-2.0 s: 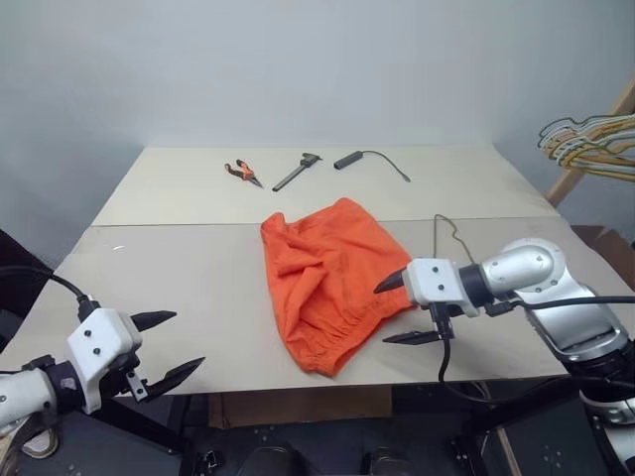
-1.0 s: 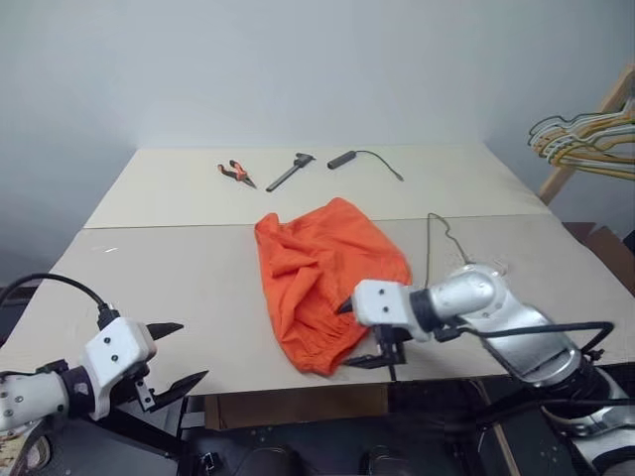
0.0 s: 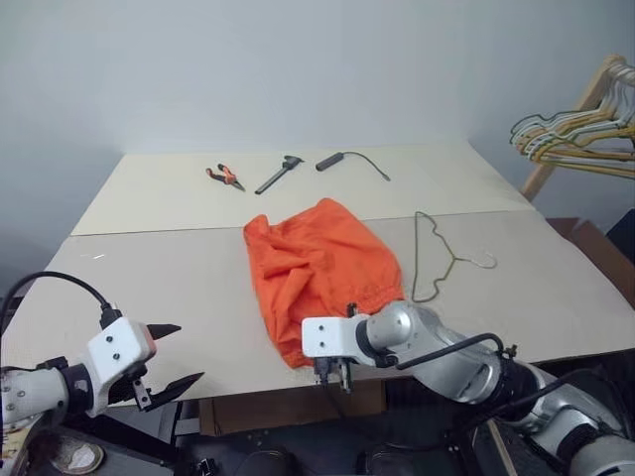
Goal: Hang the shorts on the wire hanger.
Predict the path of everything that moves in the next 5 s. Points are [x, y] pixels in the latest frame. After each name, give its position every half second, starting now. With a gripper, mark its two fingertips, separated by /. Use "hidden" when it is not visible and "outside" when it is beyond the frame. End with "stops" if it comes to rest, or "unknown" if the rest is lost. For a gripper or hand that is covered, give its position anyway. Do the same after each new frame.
orange shorts: [319, 277] [329, 270] [334, 266] [333, 266] [328, 266] [310, 272] [282, 282] [266, 296] [265, 302] [264, 308] [260, 312]
green wire hanger: [440, 258] [440, 258] [437, 257] [429, 254] [426, 253] [425, 253] [423, 253] [424, 254] [419, 252] [415, 251] [407, 249]
left gripper: [182, 327]/[204, 372] [212, 291]/[232, 332] [248, 246]/[265, 283] [274, 240]/[285, 274] [284, 256]/[289, 267] [249, 292]/[252, 297] [191, 345]/[193, 351] [158, 380]/[159, 390] [175, 346]/[180, 377] [193, 313]/[201, 364] [217, 293]/[228, 351]
right gripper: [315, 348]/[316, 356] [351, 341]/[352, 348] [368, 334]/[371, 341] [369, 332]/[372, 338] [367, 331]/[370, 338] [363, 322]/[366, 329] [359, 307]/[361, 313] [365, 295]/[367, 306] [376, 274]/[369, 291] [387, 252]/[372, 277] [393, 246]/[373, 267]

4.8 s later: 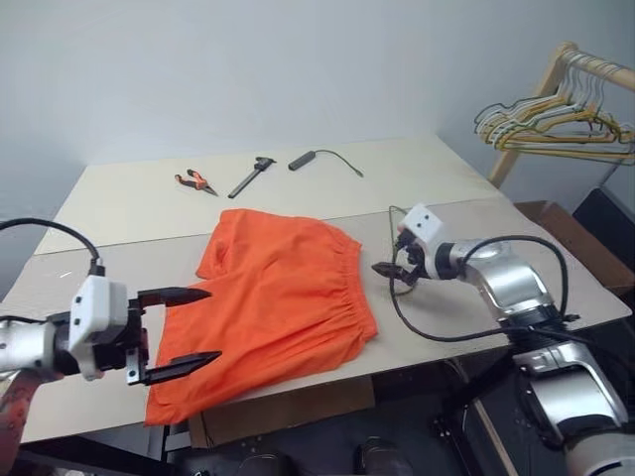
orange shorts: [264, 310] [254, 315] [247, 317] [248, 318] stops
green wire hanger: [414, 250] [398, 247] [386, 244] [376, 228] [367, 212] [338, 194] [284, 190] [275, 190] [248, 174] [220, 172] [222, 176]
left gripper: [212, 295]/[222, 352] [225, 292]/[235, 349] [236, 289]/[248, 344] [245, 263]/[265, 302] [254, 238]/[281, 261] [263, 202]/[288, 209] [259, 167]/[266, 170] [254, 167]/[261, 170] [224, 155]/[231, 156] [187, 154]/[194, 156] [184, 159]/[190, 163]
right gripper: [395, 241]/[371, 267] [389, 254]/[377, 268] [379, 265]/[375, 269] [377, 254]/[374, 258] [375, 243]/[373, 248] [358, 235]/[356, 240] [318, 243]/[315, 247] [315, 242]/[311, 247] [330, 242]/[318, 268] [330, 262]/[324, 298] [306, 276]/[305, 303]

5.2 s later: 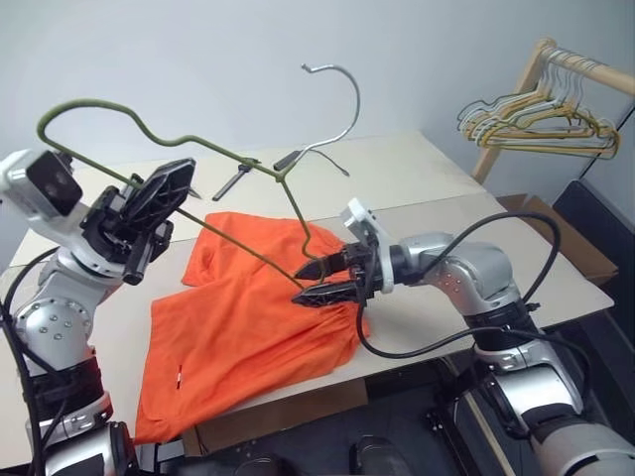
orange shorts: [253, 316] [253, 316] [253, 316] [251, 316] [251, 316] [250, 316] [251, 314] [255, 311] [261, 304] [249, 316] [236, 327]
green wire hanger: [228, 176] [241, 161] [326, 154] [403, 262] [410, 287] [399, 285] [376, 273] [367, 258] [354, 242] [322, 247] [291, 252]
left gripper: [189, 159]/[195, 163] [199, 173]/[207, 183] [242, 246]/[258, 287] [239, 271]/[249, 317] [242, 276]/[251, 323] [241, 277]/[249, 326] [240, 281]/[249, 329] [239, 280]/[250, 328] [241, 271]/[251, 317] [243, 250]/[246, 294] [245, 229]/[241, 271]
right gripper: [294, 277]/[291, 300] [298, 275]/[296, 280] [345, 259]/[343, 263] [421, 324]/[420, 328] [430, 343]/[430, 347] [421, 341]/[420, 345] [398, 326]/[398, 330] [389, 308]/[388, 312] [385, 294]/[384, 298] [373, 287]/[371, 291] [360, 280]/[358, 284]

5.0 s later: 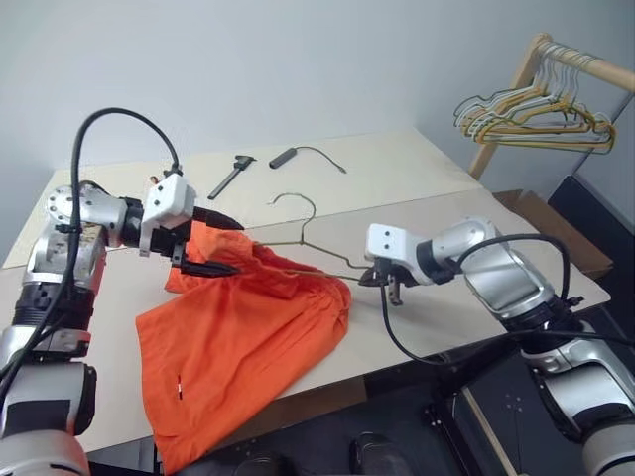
orange shorts: [236, 327] [234, 328] [232, 329] [232, 329] [230, 329] [225, 325] [220, 321] [233, 324] [251, 327] [266, 328] [271, 323]
green wire hanger: [291, 252] [290, 258] [288, 258] [285, 256] [282, 247] [274, 225] [266, 202] [261, 214] [254, 227] [250, 237] [256, 243]
left gripper: [245, 229]/[241, 271] [247, 250]/[249, 259] [256, 240]/[251, 263] [249, 245]/[250, 260] [243, 241]/[250, 253] [236, 223]/[245, 235] [229, 205]/[239, 216] [222, 216]/[231, 228] [214, 228]/[223, 240] [207, 238]/[217, 250] [211, 236]/[218, 248]
right gripper: [360, 280]/[358, 284] [359, 282]/[357, 286] [356, 283]/[353, 287] [352, 280]/[350, 285] [346, 270]/[341, 286] [339, 278]/[326, 295] [331, 287]/[311, 303] [338, 277]/[320, 290] [353, 266]/[344, 275] [367, 257]/[364, 263] [370, 248]/[365, 255]

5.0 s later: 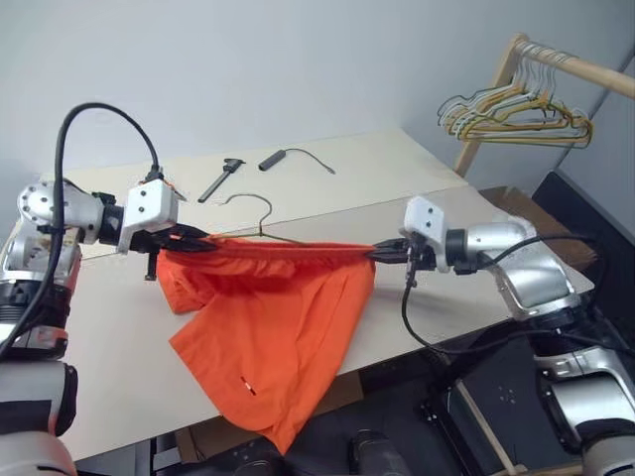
orange shorts: [271, 323] [271, 315] [273, 312] [276, 309] [290, 302] [317, 284] [364, 261] [480, 242] [544, 216] [570, 224] [568, 240]
green wire hanger: [256, 243] [262, 242] [266, 238] [267, 234] [286, 223] [332, 199] [404, 169] [563, 172] hidden hidden hidden
left gripper: [211, 236]/[218, 248] [218, 232]/[225, 243] [222, 230]/[229, 243] [223, 228]/[229, 241] [220, 212]/[230, 232] [209, 175]/[225, 210] [209, 144]/[230, 188] [255, 153]/[276, 195] [268, 155]/[291, 196] [277, 166]/[300, 208] [277, 168]/[300, 212]
right gripper: [370, 248]/[365, 255] [345, 241]/[341, 250] [339, 234]/[332, 250] [338, 228]/[330, 254] [354, 230]/[346, 250] [387, 227]/[381, 239] [443, 221]/[442, 228] [559, 206]/[556, 212] [615, 169]/[612, 175] outside outside

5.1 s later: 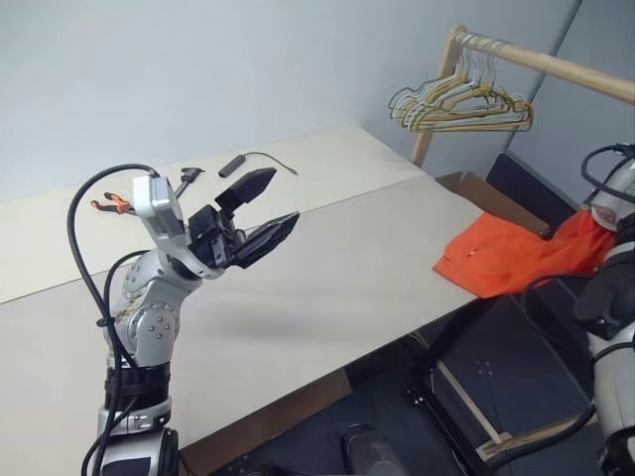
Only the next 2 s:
orange shorts: [568, 243] [566, 241] [574, 250] [608, 301] [605, 309]
left gripper: [277, 169]/[300, 212] [265, 173]/[291, 214] [213, 199]/[246, 235] [172, 247]/[211, 280] [166, 279]/[205, 309]
right gripper: outside outside [521, 130]/[454, 156] [412, 177]/[358, 215] [343, 220]/[332, 261]

